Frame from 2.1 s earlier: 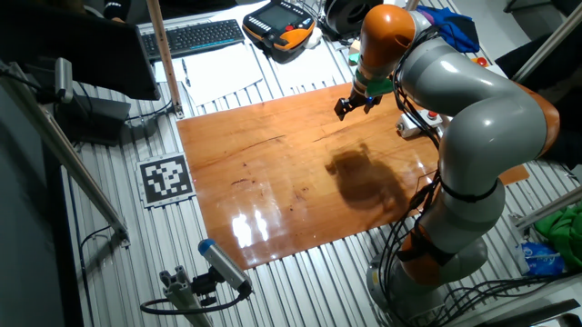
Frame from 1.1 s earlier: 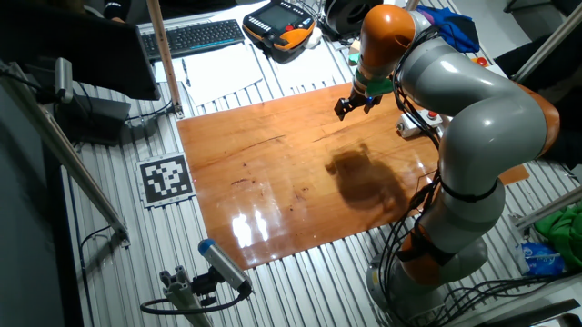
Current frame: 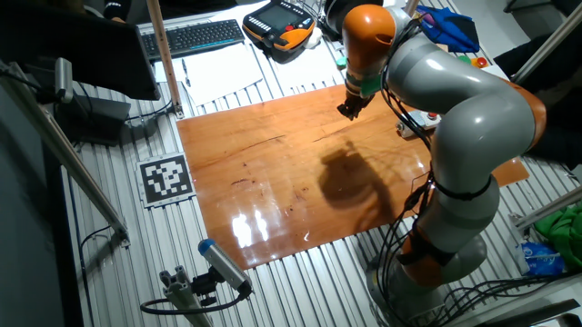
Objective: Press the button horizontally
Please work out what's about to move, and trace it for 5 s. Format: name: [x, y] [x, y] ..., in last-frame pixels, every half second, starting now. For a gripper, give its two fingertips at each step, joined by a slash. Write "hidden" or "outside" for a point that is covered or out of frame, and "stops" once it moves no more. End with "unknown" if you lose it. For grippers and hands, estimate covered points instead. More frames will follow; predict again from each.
gripper: [350, 118]/[355, 115] [352, 117]/[352, 117] [352, 117]/[352, 117] [354, 117]/[355, 116] [364, 120]/[364, 120] [374, 125]/[374, 125] [376, 121]/[376, 121] [377, 121]/[377, 121] [380, 121]/[380, 121] [387, 125]/[387, 125] [390, 128]/[390, 128]

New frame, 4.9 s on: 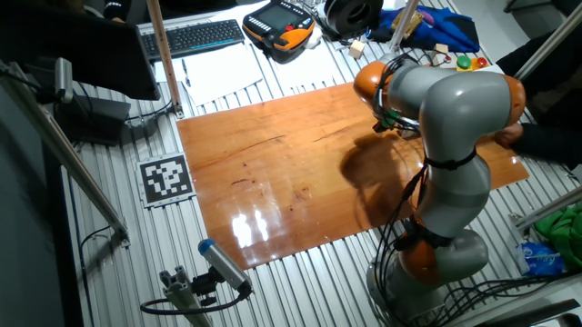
gripper: [389, 127]/[389, 127] [393, 130]/[393, 130] [396, 129]/[396, 129] [397, 127]/[397, 127] [395, 126]/[395, 126] [396, 126]/[396, 126] [397, 126]/[397, 126] [395, 126]/[395, 126] [386, 126]/[386, 126] [379, 126]/[379, 126] [370, 128]/[370, 128]

